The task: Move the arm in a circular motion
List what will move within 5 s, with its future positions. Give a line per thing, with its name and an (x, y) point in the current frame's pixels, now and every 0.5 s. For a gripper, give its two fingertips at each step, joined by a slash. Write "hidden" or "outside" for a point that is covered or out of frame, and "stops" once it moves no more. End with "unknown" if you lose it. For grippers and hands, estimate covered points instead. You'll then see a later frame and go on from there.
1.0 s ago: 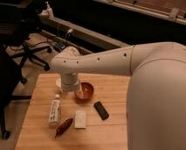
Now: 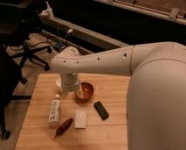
robot's right gripper: (65, 99)/(84, 97) (65, 99)/(84, 97) (65, 99)/(84, 97) (66, 98)/(84, 96) (67, 85)/(84, 81) (90, 76)/(106, 77) (103, 86)/(120, 89) (78, 95)/(95, 90) (57, 90)/(73, 80) (74, 62)/(89, 56) (104, 62)/(119, 61)

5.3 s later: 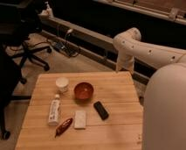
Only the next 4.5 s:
robot's right gripper: (117, 73)/(133, 74) (105, 89)/(121, 86) (69, 97)/(84, 85) (46, 83)/(59, 70) (75, 60)/(90, 53) (104, 67)/(119, 64) (111, 81)/(127, 79) (91, 95)/(107, 89) (55, 104)/(69, 89) (49, 83)/(62, 71)

